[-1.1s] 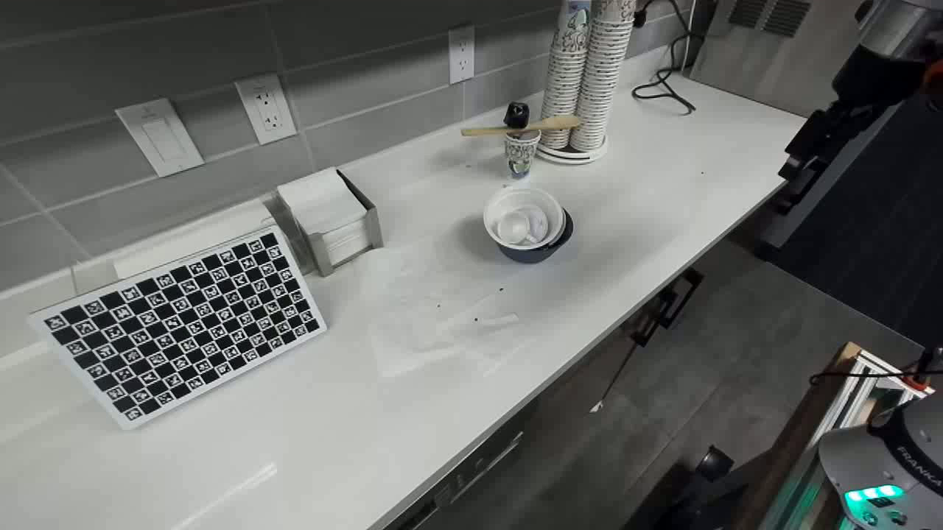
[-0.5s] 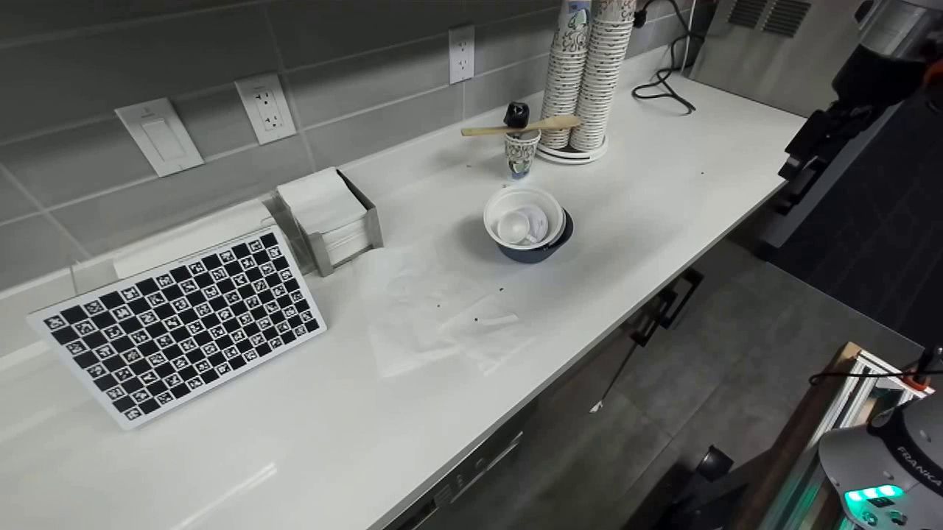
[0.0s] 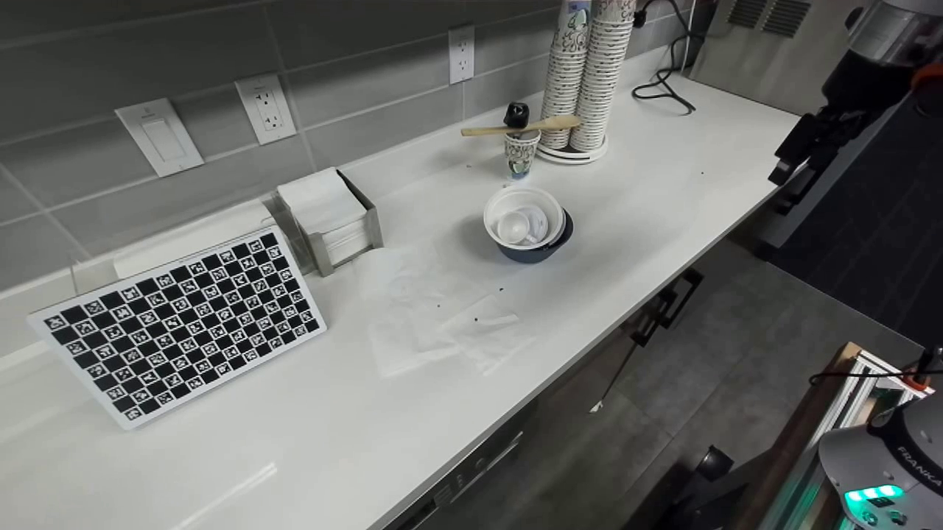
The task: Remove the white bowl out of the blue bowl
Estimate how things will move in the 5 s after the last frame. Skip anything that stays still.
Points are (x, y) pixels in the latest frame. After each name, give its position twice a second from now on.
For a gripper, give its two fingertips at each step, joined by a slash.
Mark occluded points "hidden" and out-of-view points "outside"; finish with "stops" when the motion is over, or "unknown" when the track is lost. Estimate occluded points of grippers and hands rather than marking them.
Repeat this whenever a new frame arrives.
white plastic bowl: (523, 218) (523, 218) (523, 218) (523, 218) (523, 218) (524, 218) (521, 218) (520, 218) (514, 215) (508, 213) (518, 192)
gripper: (812, 165)/(776, 180) (692, 201)/(659, 213) (621, 182)/(588, 193) (605, 181)/(572, 191) (584, 188)/(554, 197) (565, 202)/(551, 206) (554, 207)/(549, 208) (562, 207)/(540, 210) (551, 221)/(535, 221) (538, 220)/(535, 220) (546, 205)/(544, 205)

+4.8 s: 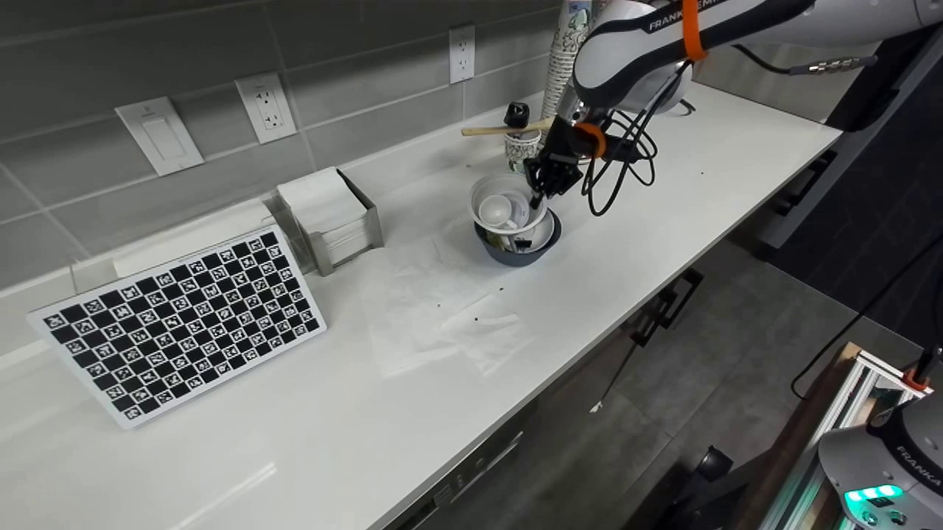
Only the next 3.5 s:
white plastic bowl: (508, 205) (532, 174) (558, 160) (585, 169) (603, 185) (602, 194) stops
gripper: (538, 208)/(536, 208) (557, 192)/(555, 192) (599, 160)/(596, 160) (627, 173)/(625, 172) (631, 198)/(629, 197) (629, 209)/(626, 207) (645, 194)/(624, 184) (693, 168)/(654, 160)

